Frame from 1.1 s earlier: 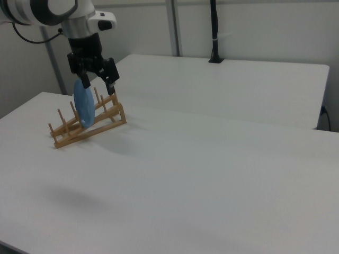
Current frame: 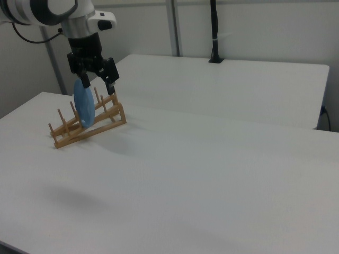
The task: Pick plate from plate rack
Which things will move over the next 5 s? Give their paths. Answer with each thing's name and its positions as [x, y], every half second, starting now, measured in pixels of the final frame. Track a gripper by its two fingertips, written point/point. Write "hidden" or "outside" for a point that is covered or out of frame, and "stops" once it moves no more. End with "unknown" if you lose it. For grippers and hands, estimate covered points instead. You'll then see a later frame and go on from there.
blue plate: [84, 103] [84, 103] [84, 103] [84, 103] [84, 103] [84, 103] [84, 103] [84, 103] [84, 96] [83, 85] [82, 78]
wooden plate rack: [90, 120] [90, 120] [90, 120] [90, 120] [90, 120] [90, 120] [90, 120] [90, 120] [91, 116] [94, 112] [96, 108]
gripper: [112, 93]/[89, 88] [111, 93]/[88, 88] [113, 94]/[85, 93] [106, 77]/[83, 80] [95, 67]/[77, 70] [93, 76]/[78, 80] [94, 84]/[82, 88] [95, 89]/[87, 92] [91, 89]/[89, 90] [90, 85]/[89, 86] [84, 68]/[82, 68]

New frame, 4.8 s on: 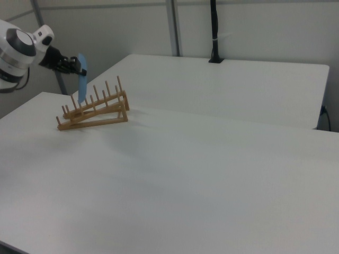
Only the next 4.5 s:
blue plate: [82, 78] [83, 77] [94, 112] [108, 147] [132, 177] [136, 184] [140, 190] [143, 195] stops
gripper: [85, 72]/[84, 73] [90, 74]/[89, 73] [110, 99]/[108, 99] [134, 143]/[132, 142] [159, 177]/[157, 176] [168, 194]/[166, 194] [178, 200]/[161, 195] [183, 169]/[156, 160] [138, 111]/[118, 98] [113, 96]/[94, 87]

